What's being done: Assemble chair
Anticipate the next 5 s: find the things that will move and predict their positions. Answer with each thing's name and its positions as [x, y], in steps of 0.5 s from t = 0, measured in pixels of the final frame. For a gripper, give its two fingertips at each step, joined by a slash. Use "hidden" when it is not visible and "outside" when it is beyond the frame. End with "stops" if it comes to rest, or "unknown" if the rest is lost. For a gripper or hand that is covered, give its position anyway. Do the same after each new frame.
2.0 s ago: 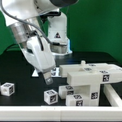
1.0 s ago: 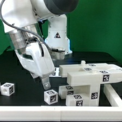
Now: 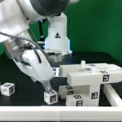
white cube nut with marker tags: [51, 97] [51, 97] [51, 97] [51, 97] [42, 89] [30, 80] [21, 74] [21, 76] [27, 79] [26, 80] [27, 80]
gripper: [40, 87]/[49, 91] [44, 91]/[54, 96] [45, 93]/[53, 100] [48, 94]/[54, 99] [48, 95]/[51, 98] [23, 76]/[24, 77] [22, 75]/[23, 77] [22, 78]/[21, 81] [28, 79]/[27, 82] [28, 81]/[26, 84] [28, 80]/[24, 83]

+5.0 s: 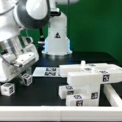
white cube nut with marker tags: [27, 80] [28, 79] [30, 79] [31, 79] [33, 79] [34, 79] stops
gripper: [28, 80]/[24, 83] [31, 79]/[26, 82] [33, 79]/[27, 82] [33, 80]/[27, 82] [34, 80]/[27, 81] [39, 80]/[27, 82] [41, 77]/[24, 80] [37, 68]/[24, 73] [35, 67]/[29, 72] [32, 66]/[36, 71] [29, 68]/[45, 69]

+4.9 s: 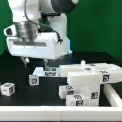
gripper: [30, 68]/[45, 69] [28, 70]/[44, 70] [28, 71]/[44, 71] [26, 74]/[42, 76] [26, 75]/[42, 75] [24, 75]/[41, 75] [24, 76]/[42, 74] [25, 76]/[42, 78] [24, 77]/[41, 79] [31, 78]/[34, 78] [32, 78]/[32, 78]

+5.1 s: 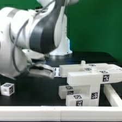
white cube nut with marker tags: hidden [39, 72] [39, 72] [39, 72] [39, 72] [39, 72] [39, 72] [38, 72] [38, 72] [38, 72] [31, 73]
gripper: [32, 75]/[32, 75] [25, 60]/[35, 61] [26, 64]/[41, 67] [28, 65]/[42, 70] [29, 67]/[40, 73] [31, 67]/[41, 74] [33, 68]/[39, 73] [34, 69]/[38, 72] [34, 69]/[38, 72] [34, 68]/[38, 71] [26, 57]/[30, 58]

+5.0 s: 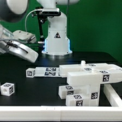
white cube nut with marker tags: [31, 73] [31, 73] [31, 73] [31, 73] [31, 73] [31, 73] [31, 73] [31, 73] [31, 72] [30, 65] [28, 54]
gripper: [26, 57]/[30, 58] [28, 58]/[31, 59] [24, 60]/[37, 60] [24, 61]/[38, 62] [24, 59]/[38, 61] [22, 61]/[35, 64] [23, 68]/[35, 73] [23, 69]/[34, 74] [26, 70]/[31, 72] [25, 65]/[30, 67] [23, 52]/[29, 53]

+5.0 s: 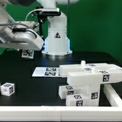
white cube nut with marker tags: [28, 54] [25, 64] [27, 74] [30, 78] [32, 78] [32, 78] [32, 78] [32, 78] [32, 78] [32, 78] [31, 78]
gripper: [23, 52]/[29, 53] [14, 65]/[21, 66] [21, 73]/[28, 75] [27, 74]/[34, 76] [29, 74]/[37, 76] [24, 72]/[39, 74] [23, 70]/[39, 72] [21, 70]/[36, 71] [24, 70]/[39, 72] [25, 76]/[39, 78] [29, 76]/[35, 77]

